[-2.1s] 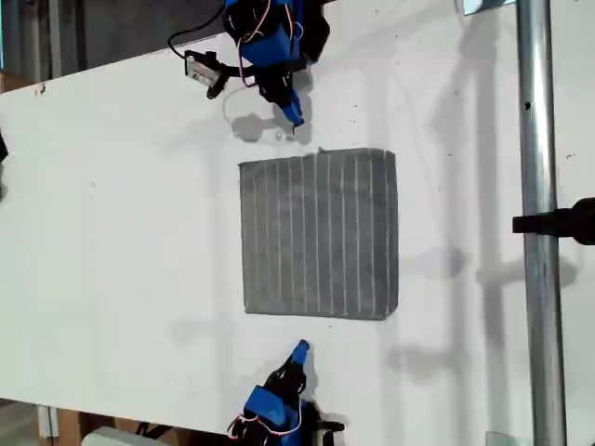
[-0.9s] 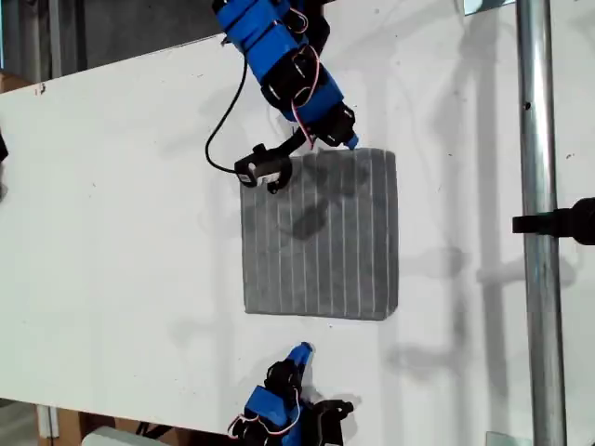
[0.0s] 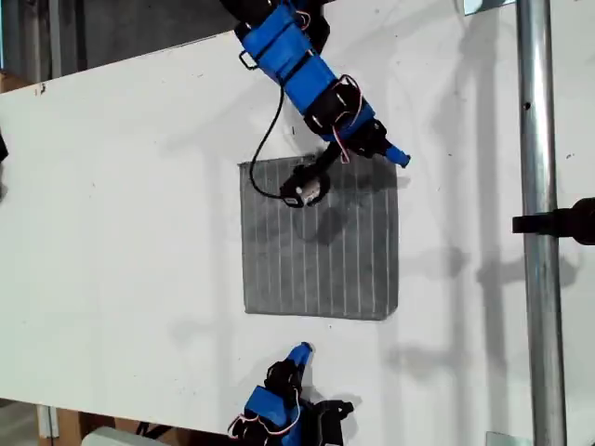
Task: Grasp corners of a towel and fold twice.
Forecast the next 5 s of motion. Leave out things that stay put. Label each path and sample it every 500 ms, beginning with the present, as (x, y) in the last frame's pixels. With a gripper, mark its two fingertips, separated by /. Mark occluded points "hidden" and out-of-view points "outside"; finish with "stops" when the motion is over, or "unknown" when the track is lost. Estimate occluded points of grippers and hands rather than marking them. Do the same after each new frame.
gray striped towel: (320, 234) (320, 234) (319, 234) (318, 234) (318, 234) (318, 234) (318, 233) (313, 233) (307, 233) (300, 233) (293, 231)
left gripper: (383, 154)/(406, 163) (380, 155)/(397, 169) (379, 157)/(389, 166) (377, 159)/(382, 163) (377, 159)/(381, 163) (377, 159)/(381, 163) (377, 160)/(381, 163) (357, 160)/(361, 164) (335, 160)/(338, 164) (308, 162)/(311, 167) (283, 166)/(286, 171)
right gripper: (306, 343)/(311, 348) (306, 343)/(311, 348) (310, 339)/(314, 344) (314, 334)/(319, 339) (377, 294)/(377, 303) (397, 281)/(383, 303) (391, 287)/(388, 296) (365, 291)/(365, 298) (337, 295)/(338, 301) (311, 296)/(311, 301) (291, 293)/(290, 298)

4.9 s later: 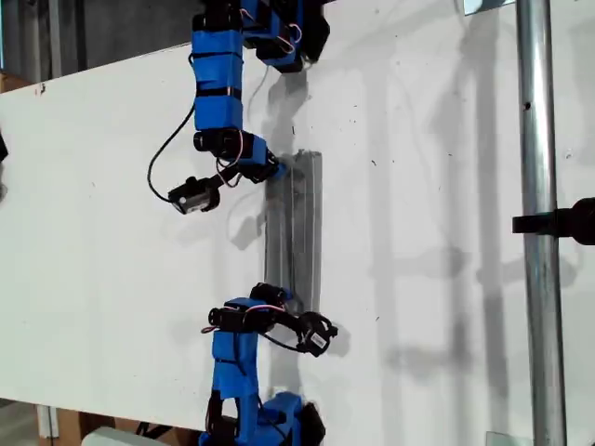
gray striped towel: (293, 231) (293, 229) (293, 226) (293, 226) (293, 226) (293, 230) (293, 222) (292, 195) (293, 201) (293, 214) (292, 219)
left gripper: (282, 167)/(284, 172) (291, 155)/(300, 167) (300, 143)/(316, 163) (294, 146)/(304, 169) (287, 149)/(293, 176) (290, 168)/(293, 184) (290, 170)/(292, 177) (286, 143)/(289, 149) (288, 170)/(287, 175) (280, 208)/(277, 213) (266, 236)/(262, 241)
right gripper: (289, 294)/(289, 298) (300, 290)/(296, 300) (311, 287)/(302, 302) (313, 309)/(307, 331) (316, 332)/(312, 361) (316, 338)/(314, 364) (316, 342)/(316, 364) (318, 340)/(318, 358) stops

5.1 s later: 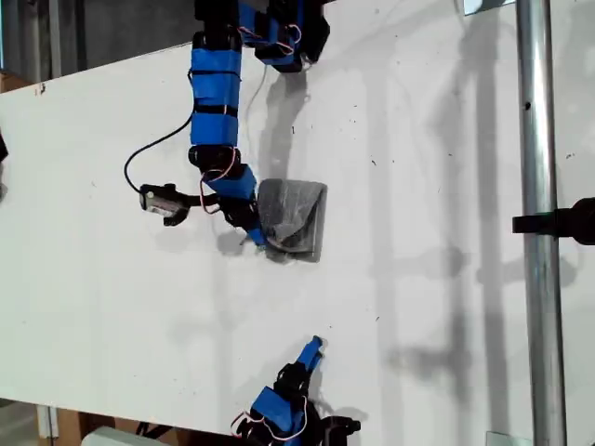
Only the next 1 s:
left gripper: (264, 240)/(260, 244) (254, 214)/(249, 217) (284, 120)/(280, 122)

